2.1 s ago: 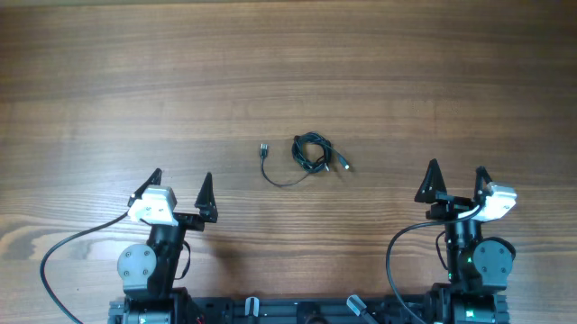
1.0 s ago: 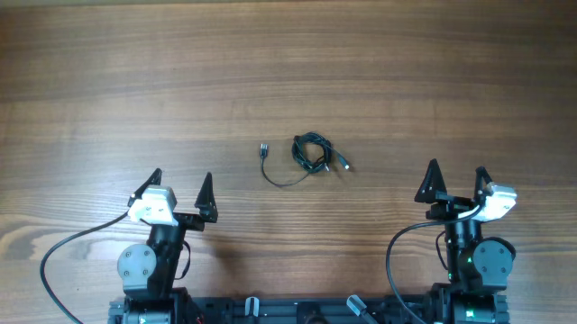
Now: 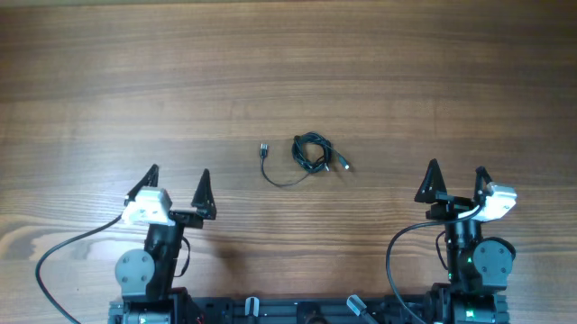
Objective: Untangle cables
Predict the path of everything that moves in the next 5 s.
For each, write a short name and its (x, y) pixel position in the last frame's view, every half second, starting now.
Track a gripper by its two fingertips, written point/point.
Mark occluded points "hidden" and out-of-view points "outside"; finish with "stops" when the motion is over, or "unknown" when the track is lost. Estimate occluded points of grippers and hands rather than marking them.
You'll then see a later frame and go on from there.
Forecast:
black tangled cable bundle: (309, 156) (309, 156) (309, 156) (309, 156) (296, 153) (275, 164) (272, 185) (271, 185) (271, 185) (272, 183) (275, 177)
robot's left gripper: (158, 166)/(205, 170) (163, 161)/(204, 161) (233, 113)/(272, 112) (286, 146)/(314, 139) (294, 155)/(294, 155) (265, 160)/(265, 160) (235, 164)/(279, 158) (252, 177)/(280, 168) (242, 171)/(266, 176) (260, 174)/(261, 174) (258, 160)/(258, 160)
robot's right gripper: (434, 161)/(478, 168) (434, 161)/(478, 168) (434, 161)/(478, 168) (434, 161)/(478, 168) (434, 161)/(478, 168) (434, 161)/(478, 168) (434, 161)/(478, 168) (434, 161)/(478, 168) (434, 161)/(478, 168) (434, 161)/(478, 168) (428, 159)/(430, 172)

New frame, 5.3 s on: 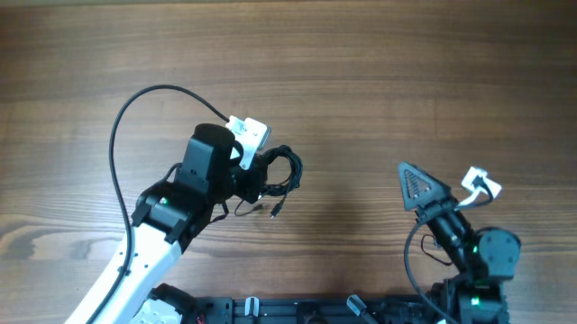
black tangled cable bundle: (277, 173) (281, 184) (282, 191) (285, 195) (285, 197) (287, 183) (293, 160) (297, 148) (287, 157) (267, 155) (260, 158)
robot's left gripper: (265, 160)/(265, 160) (261, 156)/(262, 156) (268, 176)/(268, 176) (272, 178)/(272, 178) (274, 181)/(274, 181) (275, 176)/(279, 179) (254, 163)/(290, 151) (293, 155)/(294, 153) (274, 150)/(275, 150) (260, 151)/(261, 152) (251, 153)/(252, 153)
robot's right gripper: (400, 163)/(409, 167) (312, 182)/(317, 177) (304, 173)/(310, 163) (319, 141)/(326, 133) (306, 180)/(307, 166) (291, 175)/(291, 175) (311, 130)/(312, 131) (308, 134)/(308, 134) (331, 130)/(343, 128) (298, 159)/(305, 150) (289, 153)/(308, 134)

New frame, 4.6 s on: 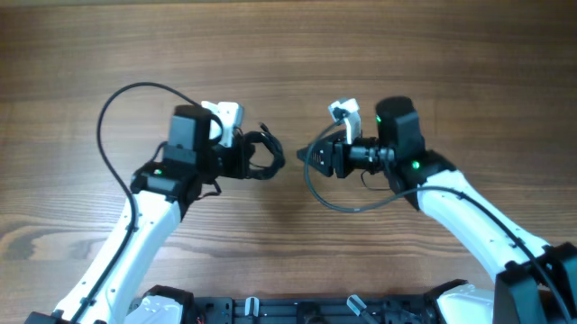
black tangled cable bundle: (262, 154) (260, 159) (261, 163) (263, 157) (263, 157) (266, 163) (269, 164) (277, 153) (283, 135) (281, 129) (282, 129)
robot's left gripper: (253, 148)/(254, 149) (252, 153)/(253, 154) (257, 156)/(258, 157) (253, 151)/(253, 151) (255, 147)/(256, 147) (263, 155)/(263, 155) (269, 157)/(270, 159) (247, 154)/(270, 155) (236, 170)/(257, 148) (258, 158)/(272, 137) (277, 141)/(277, 141)
robot's right gripper: (299, 154)/(309, 148) (280, 164)/(296, 143) (280, 163)/(281, 162) (293, 154)/(294, 154) (287, 159)/(299, 147) (276, 156)/(280, 150) (284, 177)/(284, 176) (280, 165)/(281, 164) (289, 135)/(290, 135) (286, 130)/(287, 130) (287, 125)/(287, 125)

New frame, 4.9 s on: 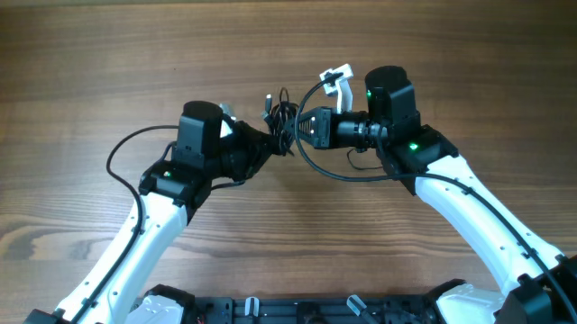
black tangled cable bundle: (283, 125) (280, 144) (272, 163) (272, 167) (271, 169) (272, 170) (273, 163) (272, 161) (253, 141) (250, 132) (250, 146)
robot's left gripper: (277, 144)/(279, 141) (264, 141)/(264, 141) (253, 158)/(254, 158) (254, 157)/(254, 158) (256, 159)/(256, 159) (256, 159)/(257, 160) (256, 151)/(257, 151) (269, 149)/(270, 149) (237, 134)/(237, 134) (231, 132)/(231, 132) (229, 144)/(229, 144)
robot's right gripper: (287, 125)/(287, 125) (299, 145)/(323, 143) (291, 134)/(303, 122) (278, 148)/(285, 140) (282, 142)/(294, 131) (287, 147)/(289, 144) (286, 171)/(286, 171) (269, 163)/(283, 157) (292, 147)/(323, 141) (274, 161)/(301, 142) (285, 164)/(286, 164)

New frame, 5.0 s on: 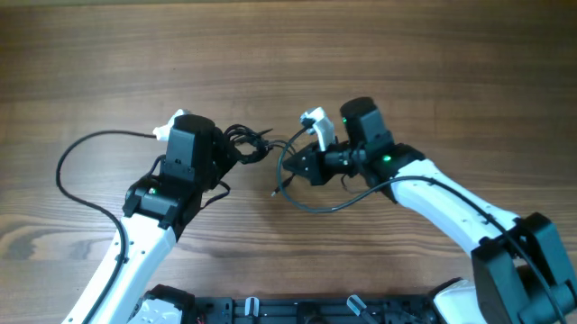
black tangled cable bundle: (250, 146) (269, 146) (274, 147) (278, 149) (281, 151) (285, 152) (283, 151) (270, 148) (265, 144) (273, 143) (271, 146)
robot's left gripper: (229, 144)/(229, 144) (247, 144)/(247, 144) (258, 148)/(259, 148) (262, 146)/(262, 146) (265, 150)/(265, 150) (270, 152)/(271, 152) (268, 151)/(268, 151) (253, 144)/(254, 144) (248, 142)/(248, 142) (258, 147)/(258, 146) (250, 143)/(249, 142)
robot's right gripper: (285, 164)/(286, 164) (284, 139)/(284, 139) (289, 116)/(289, 117) (281, 125)/(281, 125) (280, 113)/(280, 113) (280, 111)/(280, 111) (275, 120)/(275, 120) (262, 150)/(275, 146) (299, 153)/(323, 145) (267, 167)/(285, 145) (301, 191)/(303, 190)

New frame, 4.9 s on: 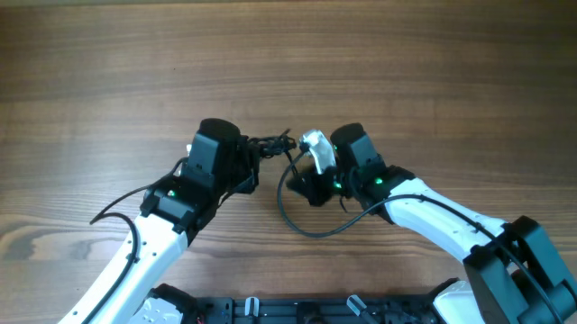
black tangled cable bundle: (272, 147) (264, 145) (264, 143) (292, 141) (296, 142) (290, 154) (286, 147) (283, 135) (281, 141) (290, 144) (294, 143)
robot's left gripper: (257, 146)/(257, 146) (233, 138)/(233, 137) (252, 137)/(252, 137) (286, 141)/(286, 141) (240, 151)/(273, 142) (263, 149)/(278, 147) (268, 137)/(269, 137) (267, 120)/(267, 120) (268, 124)/(268, 124) (282, 143)/(284, 146) (255, 135)/(282, 136)
robot's right gripper: (291, 183)/(292, 182) (312, 163)/(341, 166) (296, 138)/(311, 143) (298, 146)/(303, 147) (303, 141)/(303, 141) (290, 151)/(291, 151) (300, 146)/(310, 139) (304, 130)/(318, 131) (302, 127)/(321, 123) (292, 149)/(294, 146) (305, 125)/(306, 125)

